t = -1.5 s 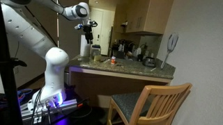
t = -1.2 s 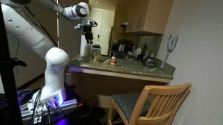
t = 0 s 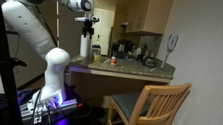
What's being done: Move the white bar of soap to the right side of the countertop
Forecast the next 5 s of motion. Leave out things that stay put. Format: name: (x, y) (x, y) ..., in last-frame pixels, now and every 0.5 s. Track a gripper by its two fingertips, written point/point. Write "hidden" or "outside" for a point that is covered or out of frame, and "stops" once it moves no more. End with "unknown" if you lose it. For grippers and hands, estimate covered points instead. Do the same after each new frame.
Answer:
gripper: (91, 39)/(86, 37) (89, 33)/(82, 31) (89, 30)/(82, 28) (88, 36)/(80, 34) (84, 46)/(77, 43) (80, 52)/(73, 49) (79, 54)/(72, 51) (85, 56)/(77, 55) (84, 57)/(77, 55) (86, 55)/(79, 54) (85, 55)/(77, 53)

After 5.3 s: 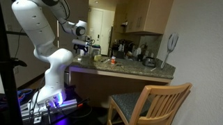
white bar of soap: (79, 59) (79, 59) (79, 59) (79, 59) (80, 59) (80, 58) (83, 55) (90, 48) (96, 50) (105, 56) (106, 60)
gripper: (85, 55)/(77, 53) (84, 55)/(75, 54) (84, 49)/(77, 49) (84, 53)/(76, 53) (82, 59)/(75, 58) (80, 60)/(76, 59) (86, 55)/(82, 55) (91, 47)/(87, 46) (99, 50)/(96, 50) (108, 57)/(105, 56) (109, 60)/(106, 59)

